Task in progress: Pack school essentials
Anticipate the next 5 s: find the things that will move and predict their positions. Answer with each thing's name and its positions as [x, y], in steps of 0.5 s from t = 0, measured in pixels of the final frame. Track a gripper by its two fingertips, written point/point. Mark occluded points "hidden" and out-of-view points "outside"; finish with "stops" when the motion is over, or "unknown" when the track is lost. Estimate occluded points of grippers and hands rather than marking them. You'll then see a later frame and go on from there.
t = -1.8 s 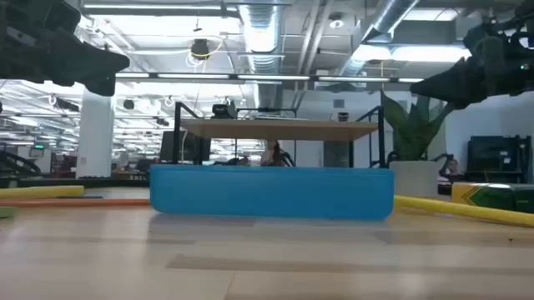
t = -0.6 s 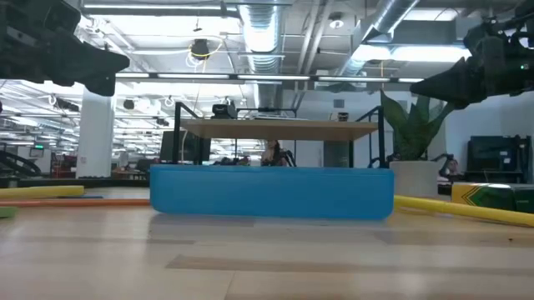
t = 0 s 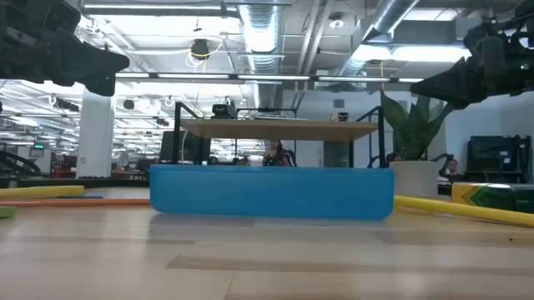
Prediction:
robot's left gripper: [126, 64]/[125, 64] [127, 65]/[127, 65] [127, 64]/[127, 64] [131, 64]/[131, 64] [123, 90]/[123, 90] [126, 115]/[126, 115] [121, 95]/[121, 95] [83, 105]/[83, 105] [83, 102]/[82, 95] [52, 142]/[54, 135] [33, 167]/[37, 163]

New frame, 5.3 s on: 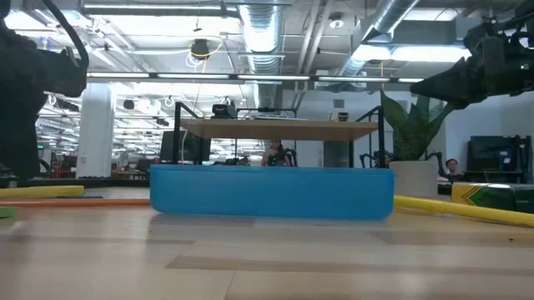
yellow utility knife: [32, 193] [32, 193] [30, 193] [22, 194] [30, 194] [62, 134] [172, 76] [213, 89] [245, 152] [253, 196] [254, 200]
robot's left gripper: [31, 176]/[35, 173] [40, 179]/[45, 176] [43, 177]/[48, 174] [23, 204]/[27, 204] [21, 207]/[23, 207] [66, 144]/[66, 144] [197, 74]/[197, 73] [221, 90]/[221, 90] [259, 144]/[259, 143] [254, 165]/[254, 168] [251, 109]/[251, 109]

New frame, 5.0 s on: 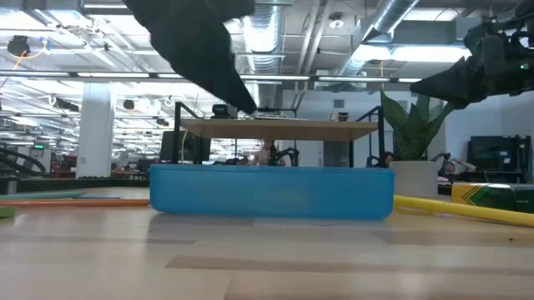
robot's left gripper: [251, 109]/[251, 109] [204, 88]/[202, 89] [161, 78]/[159, 80] [147, 101]/[146, 101] [171, 100]/[169, 100] [196, 95]/[195, 95] [198, 96]/[198, 96] [206, 83]/[206, 83] [215, 64]/[215, 64] [212, 21]/[212, 21] [207, 26]/[207, 26]
robot's right gripper: [411, 88]/[411, 89] [411, 88]/[411, 89] [411, 88]/[411, 89] [411, 88]/[411, 89] [411, 87]/[411, 89] [411, 88]/[411, 89] [411, 88]/[411, 89] [411, 84]/[411, 85] [414, 61]/[413, 64] [407, 54]/[406, 57] [408, 68]/[407, 71]

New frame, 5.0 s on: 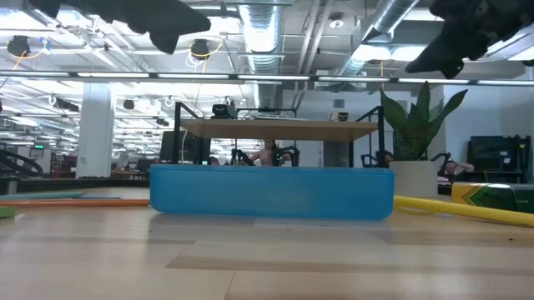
robot's left gripper: [207, 26]/[207, 26] [200, 28]/[200, 28] [200, 27]/[200, 27] [200, 27]/[200, 27] [202, 16]/[202, 16] [203, 10]/[203, 9] stops
robot's right gripper: [408, 68]/[407, 71] [461, 99]/[459, 102] outside outside outside outside outside outside outside outside outside

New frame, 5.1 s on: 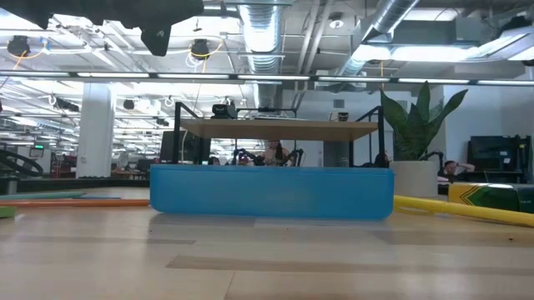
red and black scissors: hidden hidden hidden hidden [408, 107] [318, 95] [297, 151] hidden hidden hidden hidden
yellow pen: [466, 211] [466, 211] [466, 211] [466, 211] [466, 211] [466, 211] [466, 211] [466, 211] [466, 211] [467, 211] [470, 199]
robot's right gripper: outside outside outside outside [410, 100]/[412, 106] [332, 97]/[332, 103] [330, 166]/[328, 167] [339, 154]/[335, 157] [406, 139]/[401, 146] [406, 205]/[406, 203] [407, 210]/[407, 210]

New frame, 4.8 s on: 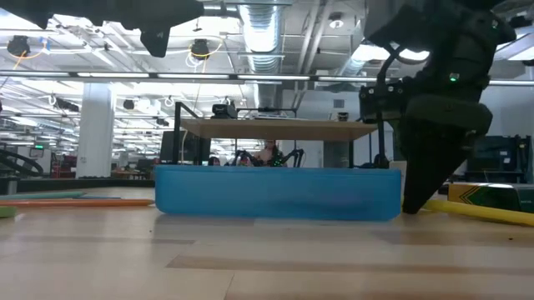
yellow pen: [469, 211] [471, 182] [355, 119] [310, 150] [301, 185] [298, 198] stops
robot's left gripper: [202, 10]/[202, 10] [202, 10]/[202, 10] [203, 6]/[203, 6] [202, 10]/[202, 10] [202, 13]/[202, 13] [199, 24]/[199, 24] [193, 55]/[193, 55] [179, 91]/[179, 90] [176, 83]/[176, 81] [139, 141]/[140, 132] [97, 175]/[101, 168]
robot's right gripper: [406, 219]/[406, 216] [400, 178]/[400, 179] [306, 100]/[306, 105] [259, 138]/[260, 142] [279, 111]/[281, 123] [334, 51]/[331, 68] [345, 63]/[344, 79] [349, 51]/[346, 69] [348, 53]/[345, 69] [349, 53]/[346, 69] [354, 50]/[351, 68]

